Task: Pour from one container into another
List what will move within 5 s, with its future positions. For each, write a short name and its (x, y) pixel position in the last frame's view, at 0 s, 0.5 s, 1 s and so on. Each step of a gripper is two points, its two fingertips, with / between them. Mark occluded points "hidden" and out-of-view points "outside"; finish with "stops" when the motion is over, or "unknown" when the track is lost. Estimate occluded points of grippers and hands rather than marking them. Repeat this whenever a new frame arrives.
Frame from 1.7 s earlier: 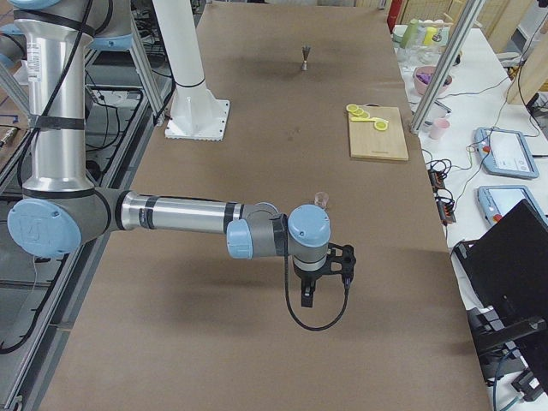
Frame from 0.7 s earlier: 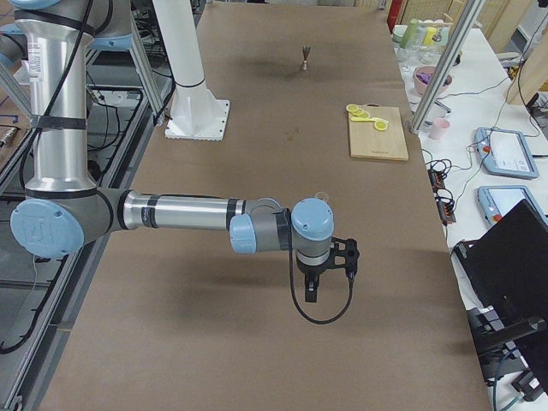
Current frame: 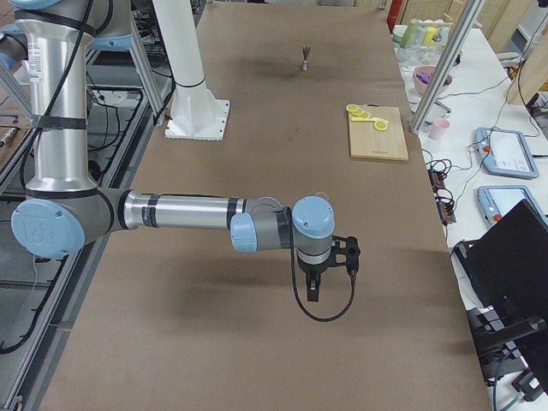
robot's left gripper: outside outside outside outside outside outside outside (295, 4)/(300, 9) (292, 11)/(297, 16) (290, 16)/(294, 22) (286, 27)/(289, 33)
robot's right gripper: (314, 264)/(314, 295) (315, 259)/(317, 289) (313, 254)/(321, 283) (316, 246)/(329, 274) (319, 233)/(334, 260) (318, 220)/(336, 244) (318, 211)/(336, 233) (316, 202)/(330, 224) (308, 198)/(322, 219) (297, 203)/(314, 220) (298, 203)/(318, 216)

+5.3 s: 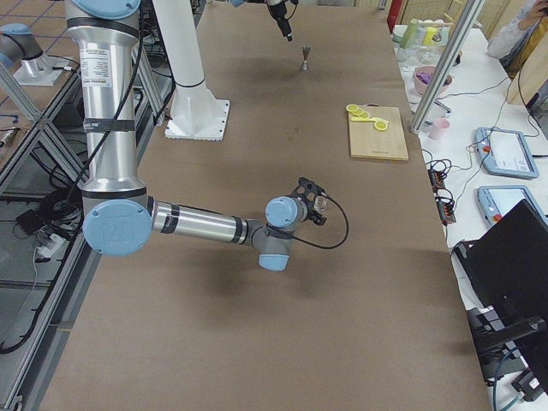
robot's left gripper: (285, 36)/(290, 40) (281, 45)/(284, 51) (282, 48)/(284, 56) (286, 50)/(288, 57) (287, 49)/(289, 56) (289, 51)/(290, 59) (291, 54)/(293, 61) (296, 50)/(298, 58) (298, 53)/(301, 61) (301, 56)/(303, 64) (302, 55)/(305, 63)
robot's right gripper: (300, 203)/(320, 216) (301, 201)/(322, 212) (300, 205)/(322, 216) (311, 206)/(333, 215) (317, 204)/(338, 215) (314, 201)/(334, 213) (313, 198)/(332, 210) (314, 195)/(333, 206) stops

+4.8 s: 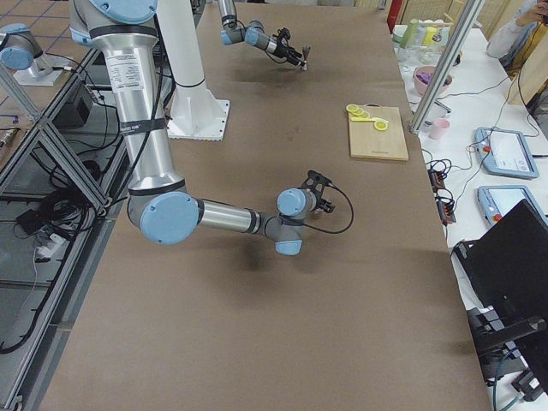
small clear glass cup: (321, 202) (321, 202) (321, 202) (321, 202) (321, 202) (322, 197) (323, 189) hidden hidden hidden hidden
robot's left gripper: (302, 56)/(304, 63) (304, 52)/(306, 61) (305, 51)/(308, 60) (306, 52)/(309, 61) (309, 56)/(310, 61) (309, 57)/(311, 61) (309, 57)/(310, 61) (310, 56)/(311, 58) (310, 55)/(310, 57) (309, 56)/(309, 59) (317, 59)/(316, 62)
robot's right gripper: (313, 194)/(330, 205) (314, 195)/(329, 204) (314, 196)/(329, 205) (315, 196)/(329, 205) (317, 197)/(328, 204) (318, 194)/(328, 200) (320, 183)/(331, 188) (325, 168)/(336, 172) (327, 164)/(339, 168) (329, 165)/(341, 169) (329, 160)/(341, 165)

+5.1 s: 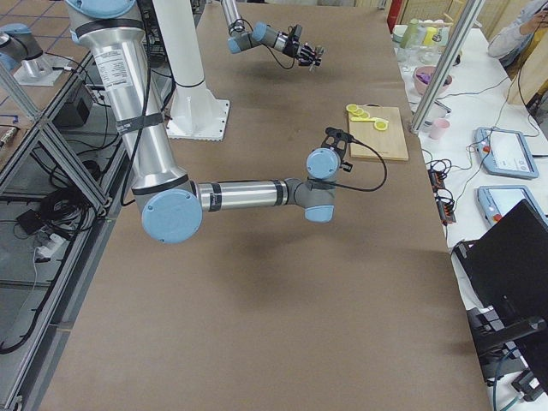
metal jigger: (316, 58) (321, 63) (324, 66) (326, 68) (327, 70) (328, 71) (327, 72) (326, 73) (321, 75) (315, 78) (310, 81)
robot's left gripper: (320, 60)/(319, 63) (328, 64)/(326, 67) (329, 68)/(327, 71) (330, 75)/(328, 78) (331, 75)/(328, 78) (336, 69)/(333, 72) (333, 75)/(330, 77) (332, 75)/(329, 78) (324, 83)/(321, 86) (316, 87)/(313, 89) (314, 87)/(310, 89)
robot's right gripper: (329, 158)/(341, 162) (322, 154)/(334, 158) (316, 155)/(329, 158) (319, 157)/(332, 158) (321, 160)/(334, 161) (322, 163)/(336, 164) (323, 165)/(336, 167) (324, 163)/(338, 165) (326, 162)/(339, 163) (327, 161)/(340, 162) (328, 152)/(342, 153)

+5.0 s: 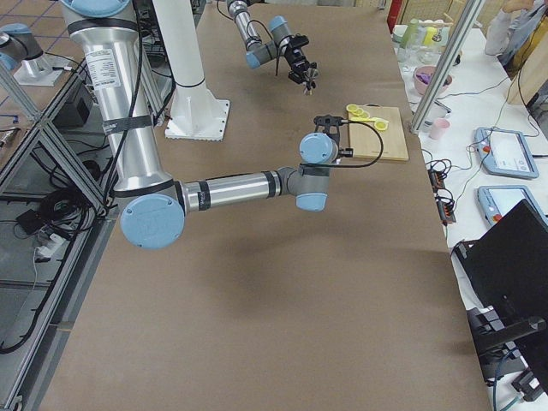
small clear glass cup: (335, 161) (334, 146) (324, 128) (309, 108) (304, 101) (302, 96) (300, 91) (300, 90) stops
robot's right gripper: (328, 152)/(342, 153) (328, 143)/(341, 142) (319, 128)/(332, 125) (302, 109)/(315, 106) (295, 100)/(308, 98) (293, 95)/(305, 96) (295, 90)/(306, 92) (297, 88)/(308, 90) stops

